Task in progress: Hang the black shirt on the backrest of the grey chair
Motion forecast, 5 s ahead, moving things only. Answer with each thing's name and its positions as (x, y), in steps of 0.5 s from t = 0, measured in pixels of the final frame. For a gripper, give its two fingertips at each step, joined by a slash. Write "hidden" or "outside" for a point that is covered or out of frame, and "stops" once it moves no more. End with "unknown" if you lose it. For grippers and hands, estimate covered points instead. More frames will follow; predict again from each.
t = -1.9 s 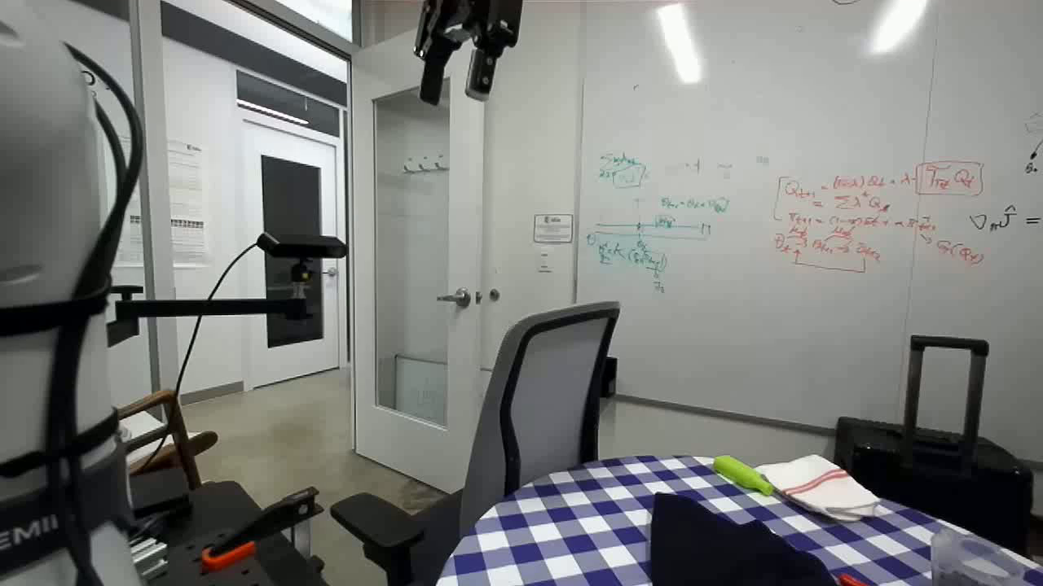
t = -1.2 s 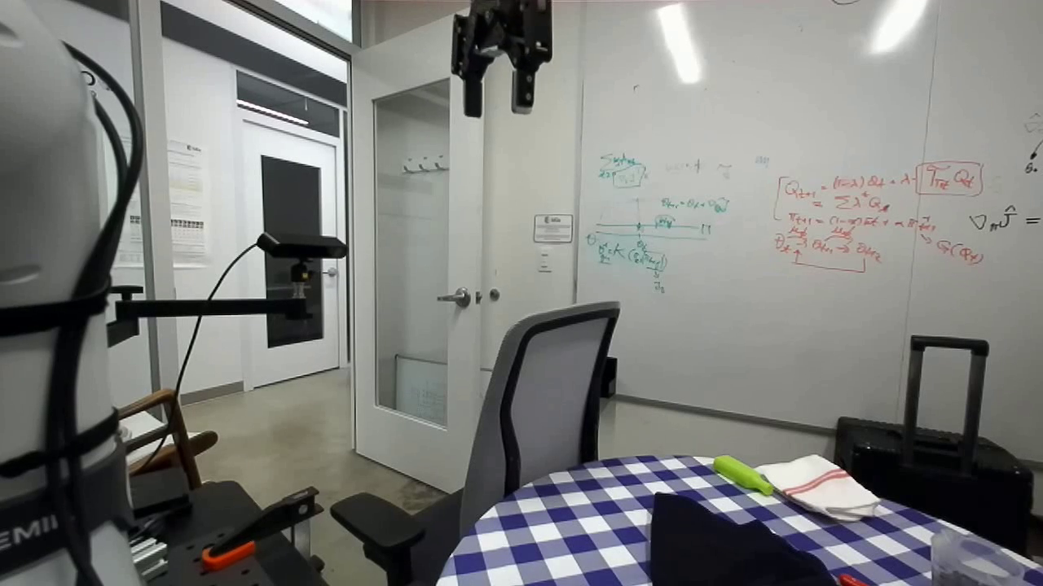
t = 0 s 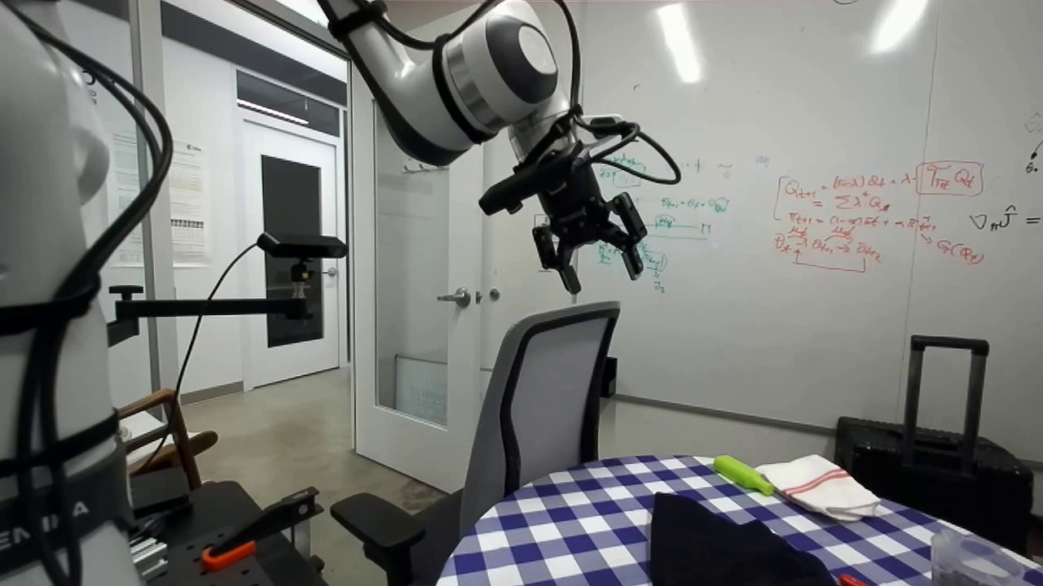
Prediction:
gripper: (633, 277)/(577, 291) (635, 281)/(580, 295) (655, 269)/(605, 286) (666, 309)/(618, 322) (674, 387)/(625, 392) (684, 425)/(635, 431) (701, 465)/(651, 472) (706, 495)/(657, 501) (694, 497)/(646, 502) (689, 503)/(646, 509) (693, 503)/(676, 507)

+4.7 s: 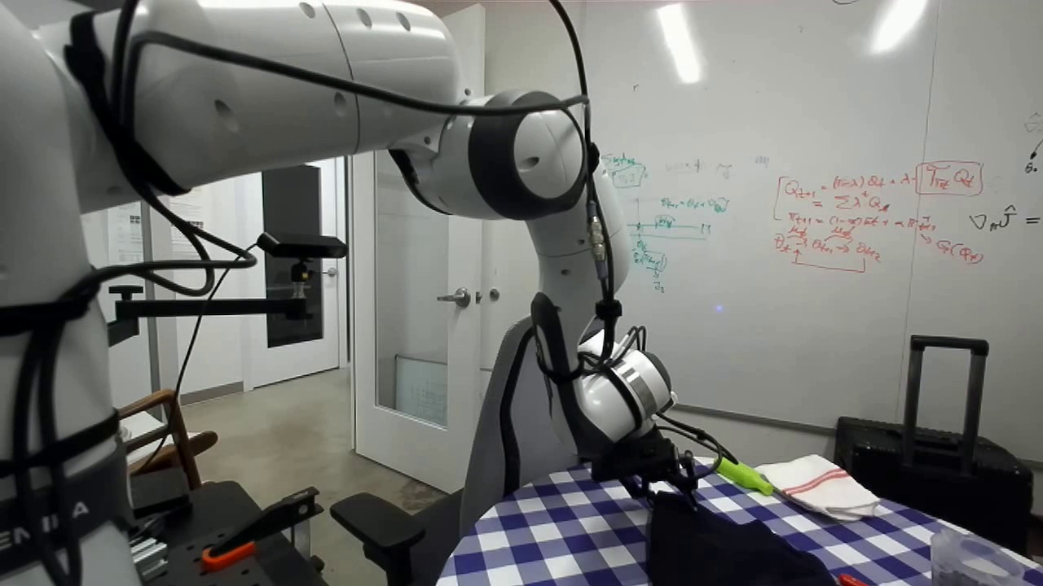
black shirt: (733, 553) (737, 541) (741, 529) (733, 490) (717, 433) (690, 384) (655, 340) (620, 296) (598, 345) (601, 372) (610, 387)
gripper: (691, 505)/(660, 510) (692, 499)/(687, 500) (708, 464)/(705, 464) (749, 383)/(746, 383) (730, 264)/(727, 265) (696, 190)/(694, 191) (647, 138)/(645, 139) (597, 106)/(595, 108) (514, 201)/(512, 202) (464, 271)/(450, 277) (486, 263)/(455, 277)

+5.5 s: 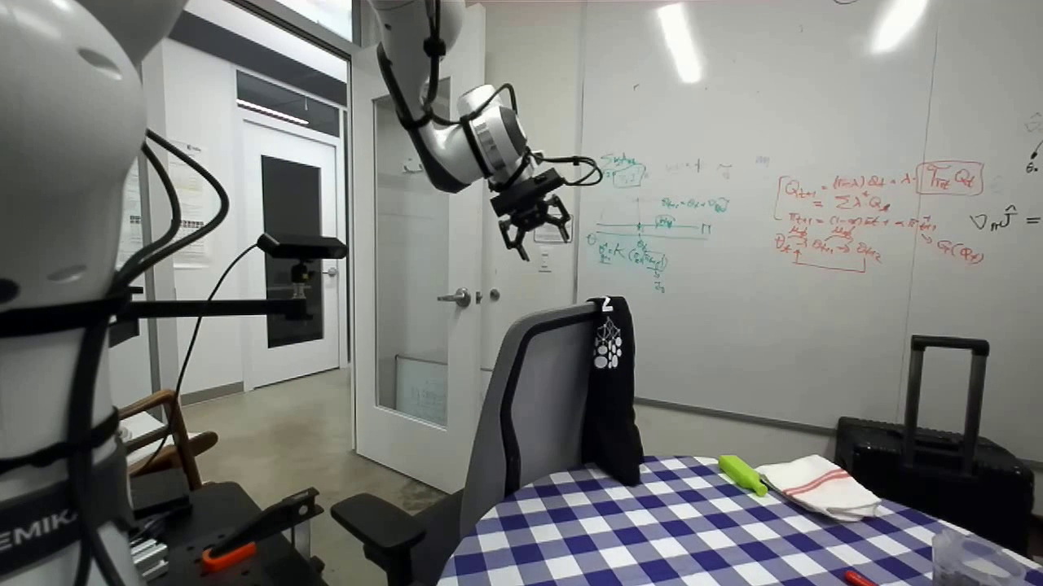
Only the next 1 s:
gripper: (563, 242)/(528, 259) (666, 228)/(624, 250) (748, 290)/(694, 311)

